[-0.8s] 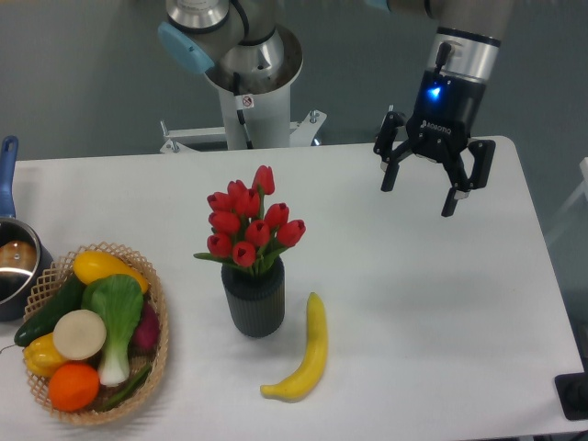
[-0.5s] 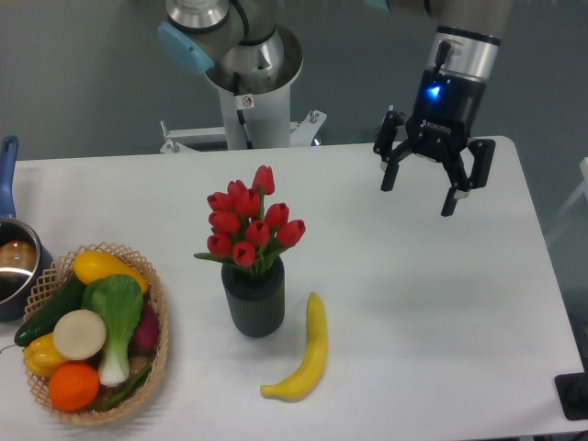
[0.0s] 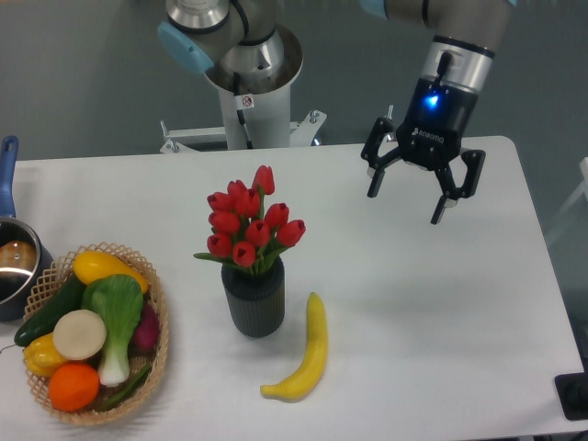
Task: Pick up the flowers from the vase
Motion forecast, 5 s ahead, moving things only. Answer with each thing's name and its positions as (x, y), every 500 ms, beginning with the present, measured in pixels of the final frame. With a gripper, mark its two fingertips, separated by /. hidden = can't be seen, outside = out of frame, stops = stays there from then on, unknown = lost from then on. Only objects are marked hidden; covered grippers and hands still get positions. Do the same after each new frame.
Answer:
red tulip bouquet: (252, 235) (252, 235) (252, 235) (252, 235) (252, 235) (252, 235) (252, 235) (252, 235) (249, 236) (246, 236) (240, 238)
gripper: (433, 221)/(374, 197) (403, 247)/(351, 219) (375, 250)/(335, 221) (304, 243)/(267, 211) (295, 241)/(253, 207) (293, 245)/(254, 211) (292, 247)/(256, 213) (281, 261)/(246, 226) (276, 263)/(240, 227) (263, 267)/(229, 230) (254, 264)/(232, 240)

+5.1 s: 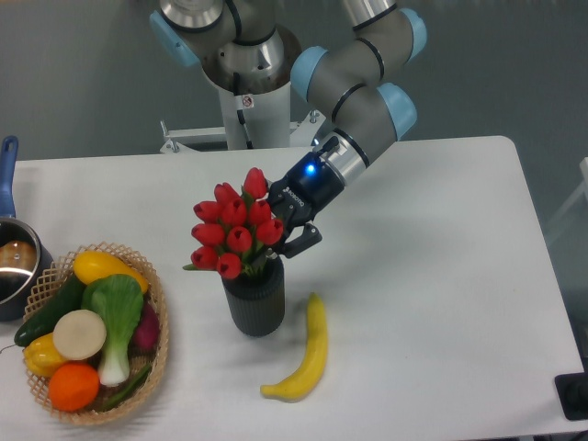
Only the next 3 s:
red tulip bouquet: (238, 238) (237, 234) (239, 220) (232, 192) (219, 153) (225, 117) (339, 134)
gripper: (253, 263)/(231, 239) (251, 258)/(230, 236) (251, 242)/(227, 218) (251, 219)/(225, 194) (227, 176)/(199, 149) (224, 141)/(192, 112) (351, 169)/(313, 143)

